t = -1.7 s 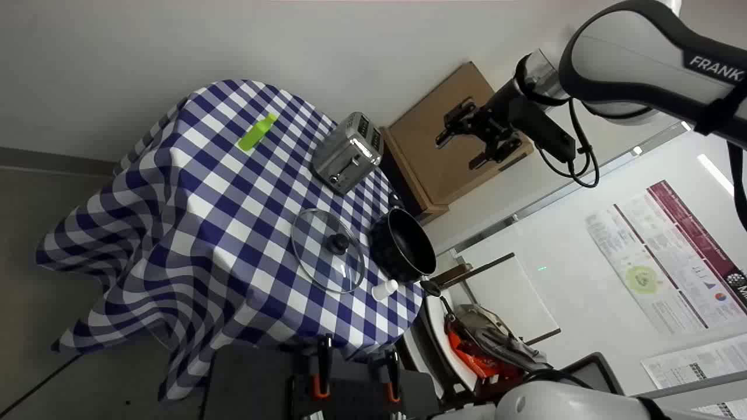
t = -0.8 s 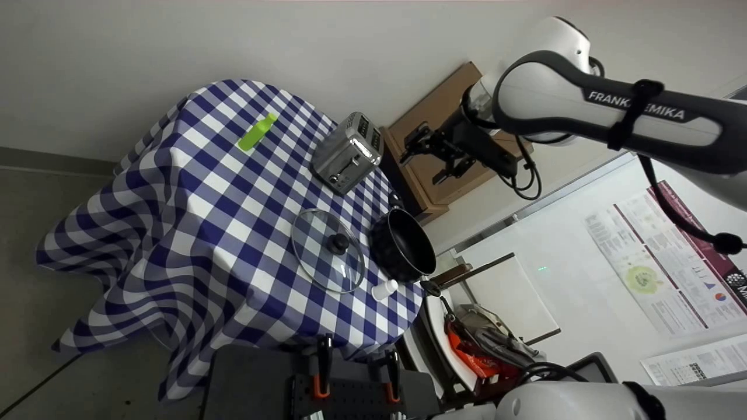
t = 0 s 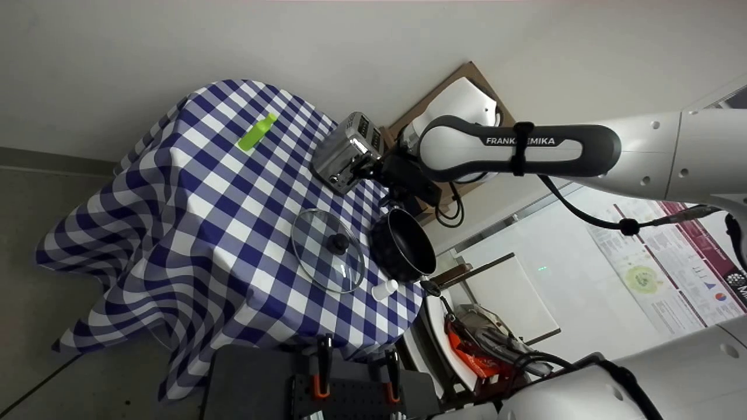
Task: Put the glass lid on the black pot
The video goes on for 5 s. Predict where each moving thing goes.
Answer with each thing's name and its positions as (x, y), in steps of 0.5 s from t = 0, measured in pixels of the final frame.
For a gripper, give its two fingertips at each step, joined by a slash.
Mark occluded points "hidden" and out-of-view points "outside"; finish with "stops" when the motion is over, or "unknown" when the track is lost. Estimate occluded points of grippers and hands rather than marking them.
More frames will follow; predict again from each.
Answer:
glass lid with black knob: (329, 251) (329, 251) (329, 251) (329, 251) (330, 251) (331, 252) (331, 251) (335, 246) (345, 238) (380, 234) (416, 229)
gripper: (378, 203)/(349, 186) (361, 224)/(333, 209) (361, 244)/(332, 229) (359, 254)/(330, 239) (359, 255)/(331, 240) (357, 251)/(330, 237) (348, 247)/(333, 239) (348, 244)/(333, 235) (365, 233)/(350, 224) (397, 211)/(382, 201) (429, 205)/(415, 195)

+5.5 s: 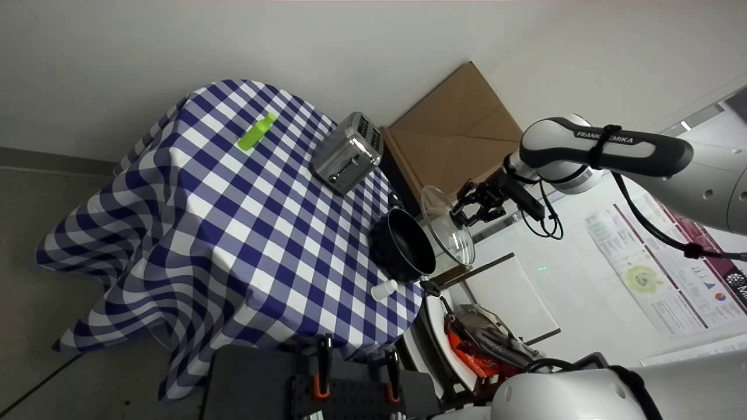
glass lid with black knob: (448, 225) (441, 226) (429, 225) (418, 232) (413, 237) (412, 240) stops
gripper: (466, 224)/(454, 215) (460, 228)/(449, 220) (445, 223)/(433, 215) (433, 229)/(422, 222) (427, 236)/(415, 229) (428, 238)/(416, 230) (430, 241)/(419, 232) stops

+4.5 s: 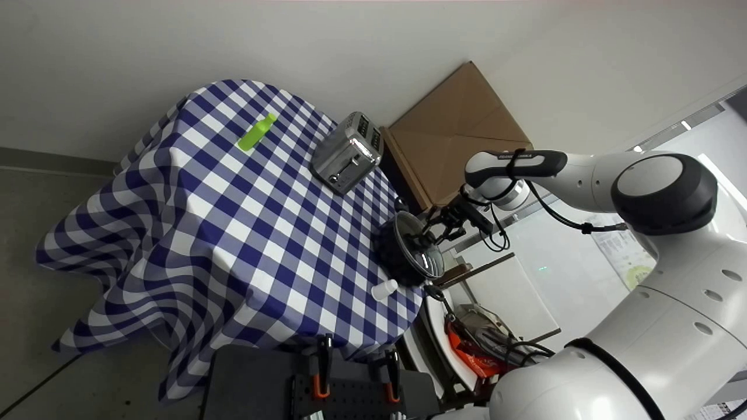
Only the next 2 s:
gripper: (435, 244)/(424, 235) (432, 242)/(422, 234) (435, 241)/(417, 227) (445, 231)/(425, 215) (450, 193)/(427, 176)

